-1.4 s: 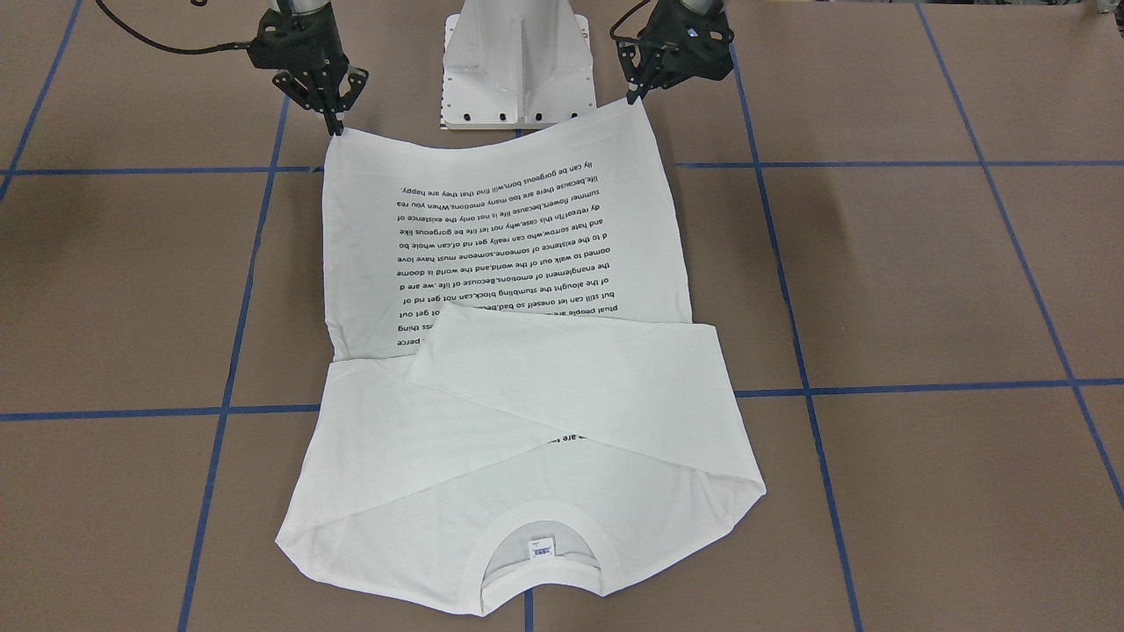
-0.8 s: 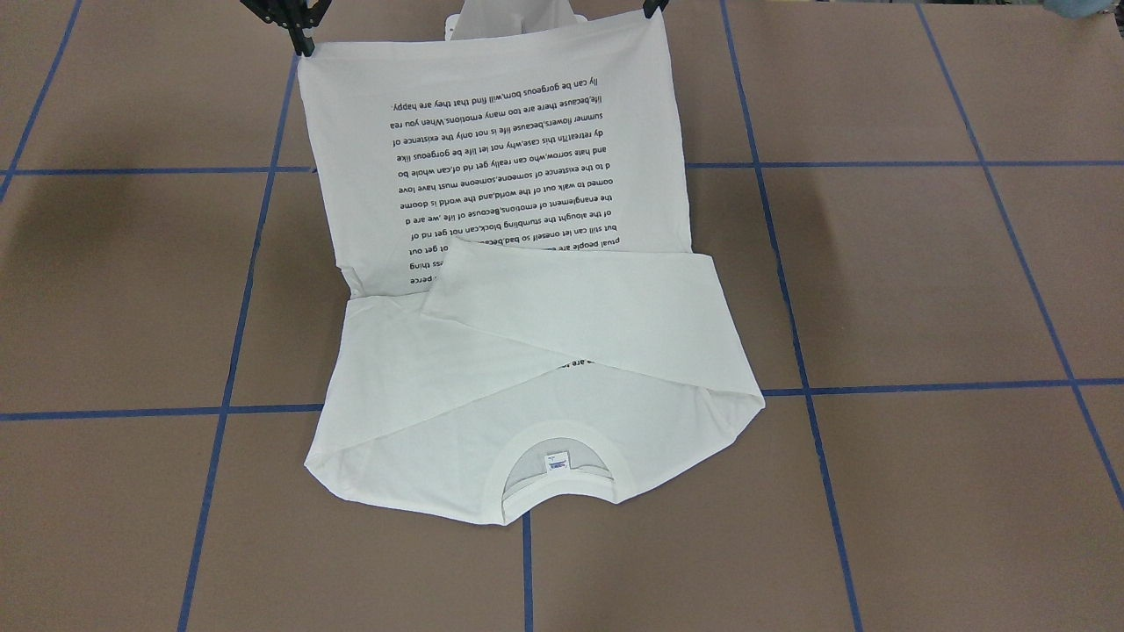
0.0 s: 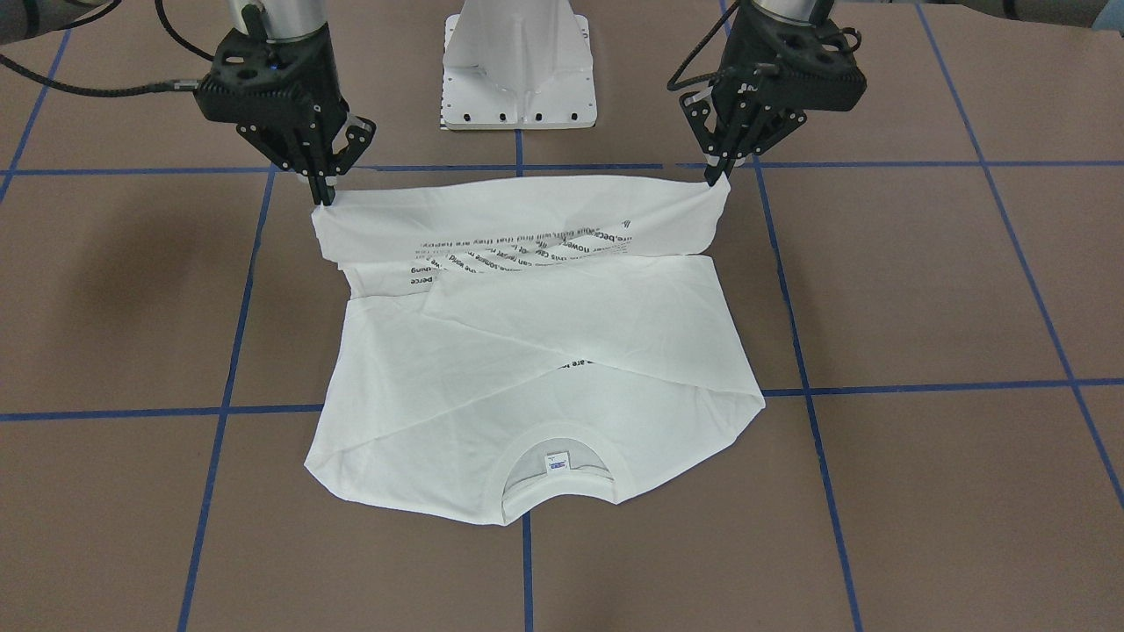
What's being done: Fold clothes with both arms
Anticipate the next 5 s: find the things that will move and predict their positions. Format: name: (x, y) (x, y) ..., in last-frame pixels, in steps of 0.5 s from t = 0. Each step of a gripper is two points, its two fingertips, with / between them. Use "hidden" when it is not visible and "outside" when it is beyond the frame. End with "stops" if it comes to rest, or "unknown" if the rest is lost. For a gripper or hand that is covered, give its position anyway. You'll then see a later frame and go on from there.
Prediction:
white T-shirt: (527, 348) (530, 362) (533, 376) (536, 386) stops
robot's left gripper: (715, 186)/(712, 186) (721, 306)/(719, 306) (732, 379)/(730, 379) (734, 402)/(731, 402) (734, 404)/(730, 404) (756, 369)/(696, 367) (747, 277)/(688, 272) (704, 237)/(651, 236) (699, 244)/(652, 245) (689, 252)/(649, 254) (679, 260)/(650, 262)
robot's right gripper: (328, 204)/(326, 204) (342, 336)/(339, 336) (345, 429)/(342, 429) (336, 460)/(334, 460) (340, 463)/(329, 462) (371, 457)/(311, 453) (387, 438)/(309, 437) (385, 435)/(308, 434) (387, 433)/(309, 433) stops

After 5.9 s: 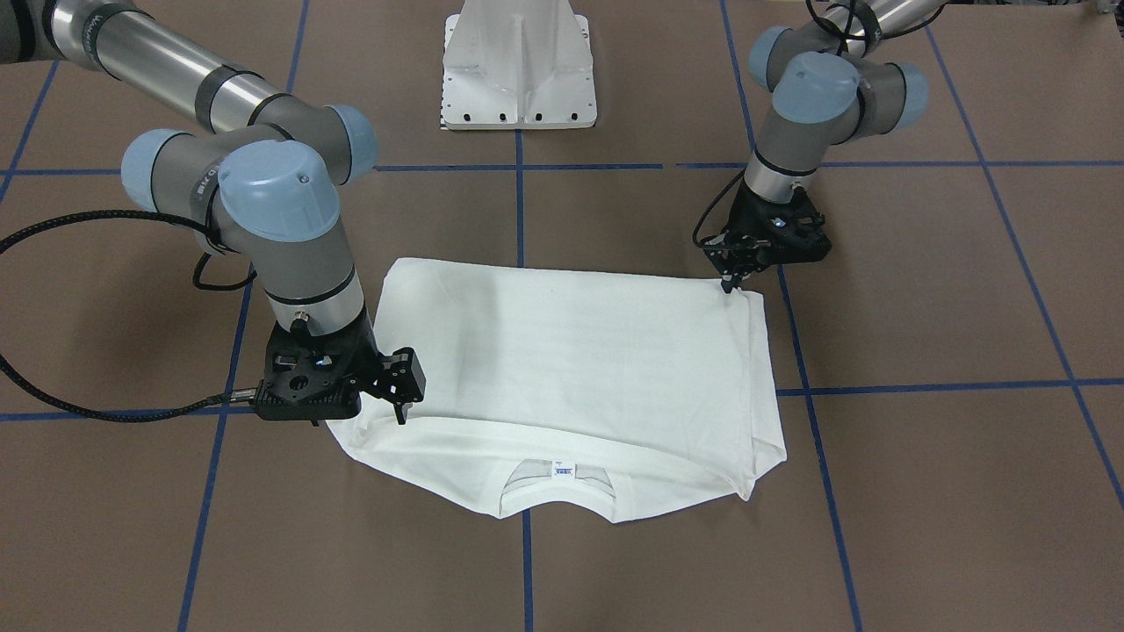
white T-shirt: (567, 388) (657, 418) (676, 432) (688, 445) (699, 457) stops
robot's left gripper: (729, 291)/(728, 291) (846, 388)/(845, 388) (898, 517)/(895, 517) (912, 520)/(864, 517) (918, 479)/(841, 470) (916, 474)/(839, 467) (918, 467)/(843, 459) stops
robot's right gripper: (400, 419)/(323, 420) (405, 415)/(329, 417) (411, 410)/(334, 412) (462, 415)/(387, 414) (551, 441)/(481, 439) (570, 443)/(509, 443) (561, 446)/(517, 447) (558, 446)/(522, 446) (557, 444)/(524, 444) (555, 442)/(525, 443) (546, 442)/(540, 442)

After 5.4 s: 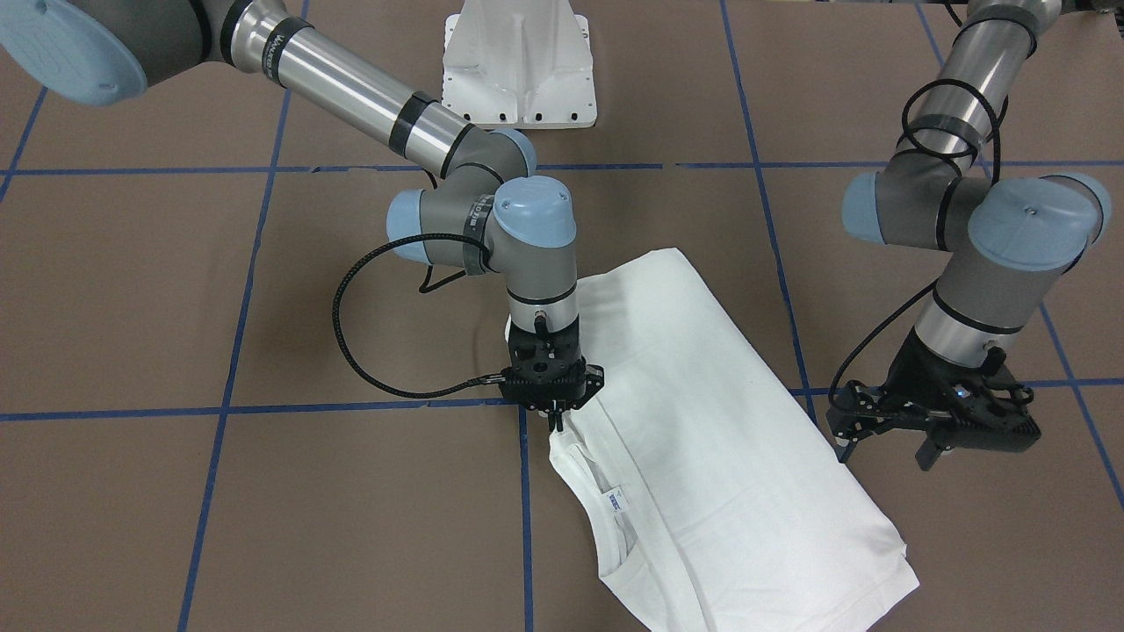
white T-shirt: (704, 455) (648, 429) (603, 410) (558, 393) (520, 377) stops
robot's left gripper: (916, 465)/(841, 457) (911, 461)/(836, 452) (907, 455)/(832, 445) (903, 450)/(829, 439) (894, 440)/(821, 427) (890, 432)/(818, 418) stops
robot's right gripper: (557, 427)/(554, 427) (507, 345)/(504, 345) (435, 308)/(432, 308) (393, 281)/(390, 281) (445, 297)/(402, 295) (480, 376)/(413, 367) (461, 436)/(394, 426) (449, 446)/(382, 435) (457, 455)/(392, 442) (457, 450)/(392, 440) (442, 446)/(377, 437)

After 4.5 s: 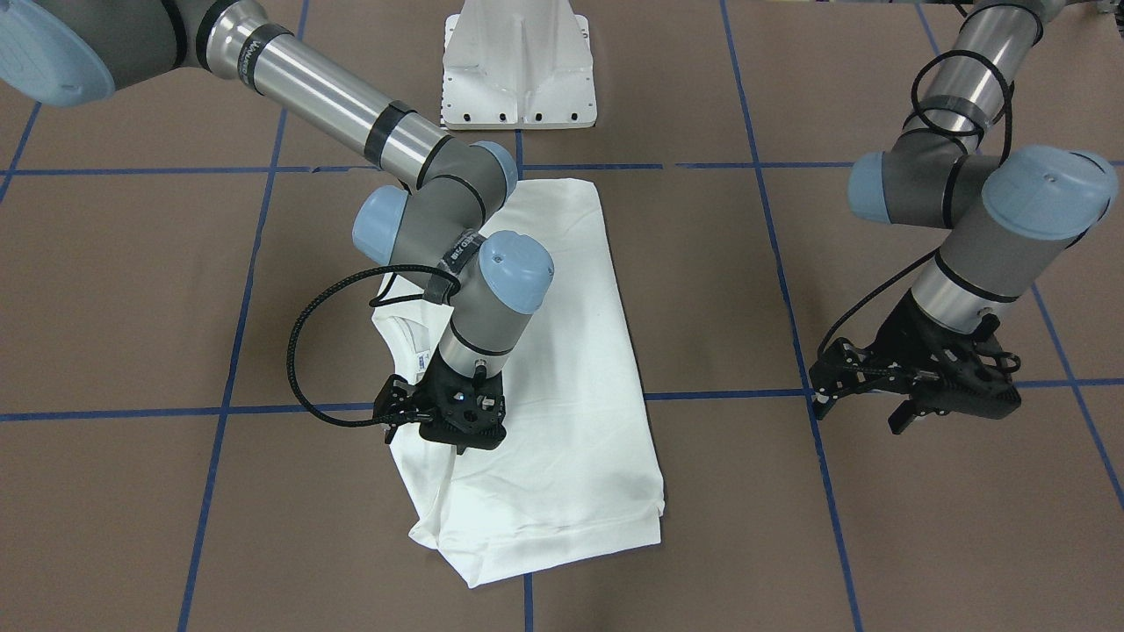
robot's left gripper: (888, 428)/(817, 414) (887, 428)/(817, 413) (887, 428)/(816, 413) (887, 427)/(816, 413) (887, 428)/(816, 413) (887, 428)/(816, 413) (886, 427)/(815, 413) (886, 427)/(815, 413) (887, 427)/(815, 412) (886, 420)/(815, 404) (846, 362)/(782, 352)
robot's right gripper: (456, 449)/(391, 439) (441, 446)/(376, 437) (391, 446)/(325, 443) (369, 443)/(300, 446) (455, 387)/(388, 383) (467, 328)/(404, 320) (450, 322)/(389, 314) (438, 321)/(378, 312) (390, 290)/(330, 280) (373, 275)/(312, 266) (414, 245)/(348, 245)

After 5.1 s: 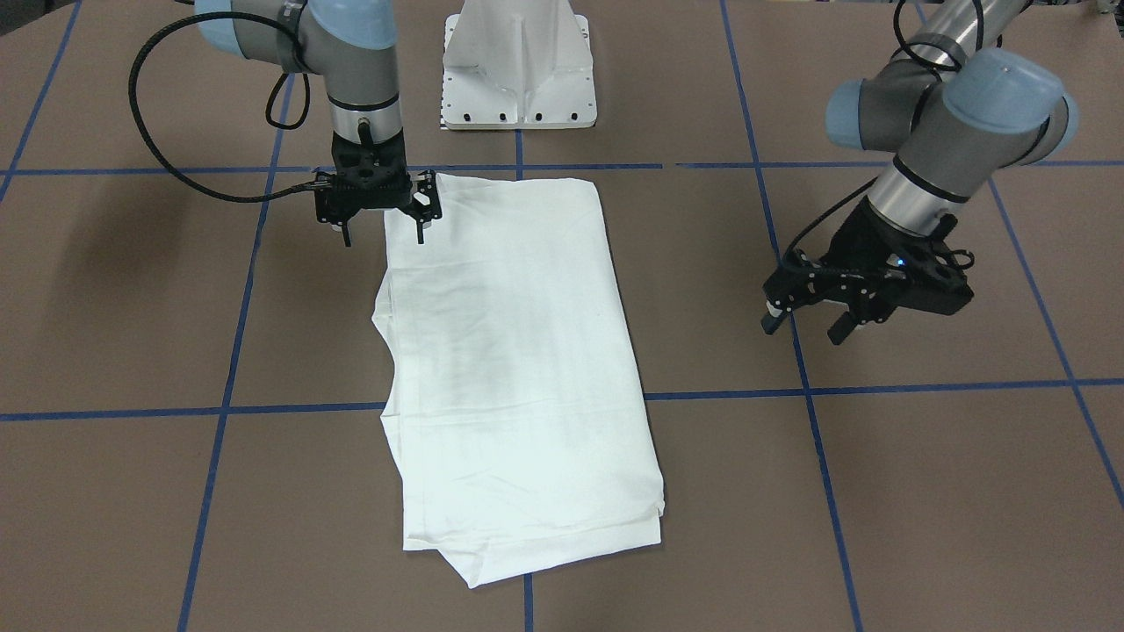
robot's left gripper: (829, 341)/(767, 331) (710, 237)/(660, 230) (632, 204)/(592, 195) (607, 193)/(568, 186) (604, 190)/(565, 184) (598, 195)/(558, 190) (594, 199)/(556, 194) (572, 199)/(565, 198) stops
robot's right gripper: (417, 242)/(352, 244) (402, 230)/(346, 235) (400, 228)/(348, 232) (401, 227)/(349, 231) (401, 227)/(349, 231) (401, 227)/(349, 231) (401, 227)/(350, 231) (402, 226)/(350, 230) (409, 220)/(364, 211) (446, 204)/(412, 181) (457, 201)/(429, 177)

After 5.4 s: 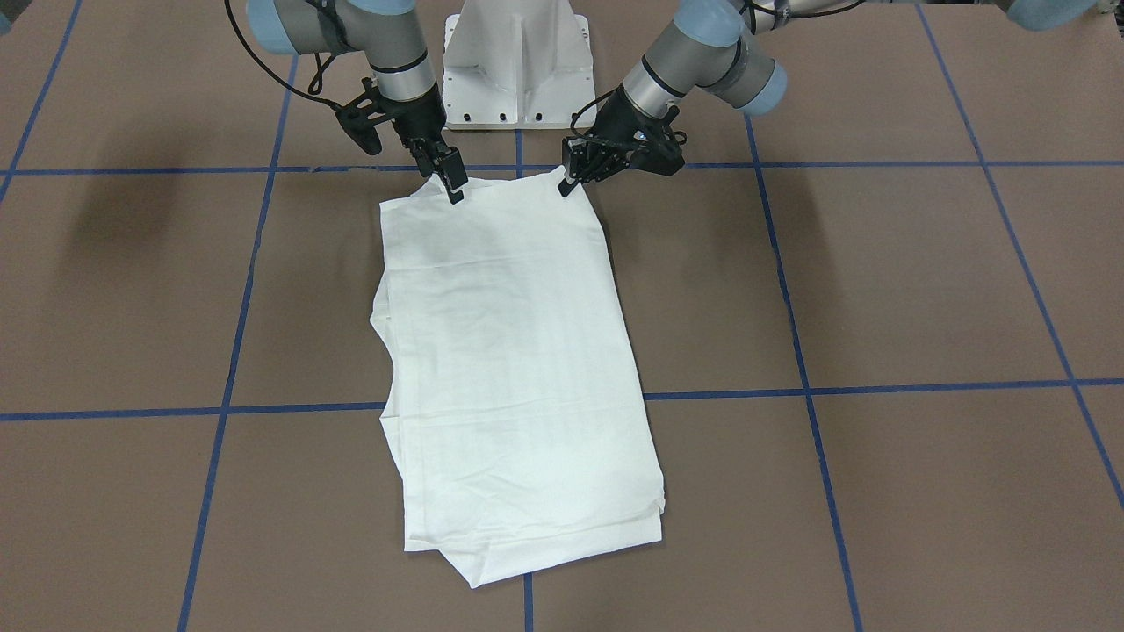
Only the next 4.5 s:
white T-shirt: (515, 376) (515, 372) (515, 369) (515, 369) (515, 369) (515, 369) (515, 369) (514, 366) (509, 342) (504, 319)
robot's left gripper: (564, 194)/(562, 194) (558, 186)/(556, 185) (557, 177)/(555, 177) (559, 180)/(557, 180) (559, 180)/(557, 180) (559, 180)/(557, 180) (559, 180)/(557, 180) (559, 180)/(557, 179) (558, 180)/(556, 179) (558, 171)/(556, 170)
robot's right gripper: (457, 201)/(429, 177) (456, 202)/(429, 178) (456, 202)/(430, 178) (456, 200)/(435, 177) (458, 199)/(436, 175) (457, 197)/(435, 173) (456, 199)/(434, 174) (451, 197)/(444, 189) (450, 194)/(449, 193) (445, 153)/(443, 151)

